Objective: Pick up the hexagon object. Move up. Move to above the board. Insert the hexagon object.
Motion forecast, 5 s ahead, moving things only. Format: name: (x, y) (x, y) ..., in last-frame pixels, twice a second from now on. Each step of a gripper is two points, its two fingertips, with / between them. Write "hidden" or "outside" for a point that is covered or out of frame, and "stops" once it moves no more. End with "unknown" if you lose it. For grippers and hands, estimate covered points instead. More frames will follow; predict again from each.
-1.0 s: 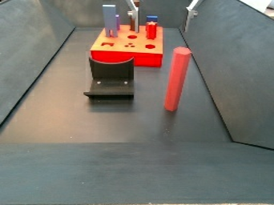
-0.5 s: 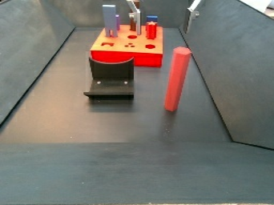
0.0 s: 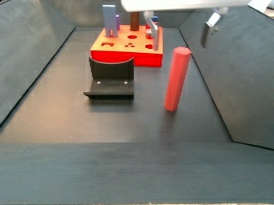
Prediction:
red hexagonal peg: (177, 78) (178, 78) (180, 78) (179, 77) (180, 78) (182, 71) (187, 53) (193, 30) (196, 15) (189, 9) (180, 5)
gripper: (158, 48)/(200, 46) (163, 62)/(203, 62) (163, 71)/(201, 70) (172, 70)/(190, 70) (173, 70)/(190, 70) (174, 65)/(192, 65) (179, 45)/(199, 46) (185, 17)/(208, 18) outside outside outside

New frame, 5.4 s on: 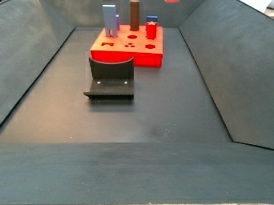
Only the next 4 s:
red hexagonal peg: (173, 1) hidden hidden (147, 0) (149, 8) (152, 15) (153, 20) (153, 21) (154, 23)
gripper: outside outside outside outside outside (148, 0)/(161, 2) (146, 10)/(158, 11) (146, 11)/(159, 12) (148, 15)/(160, 16)

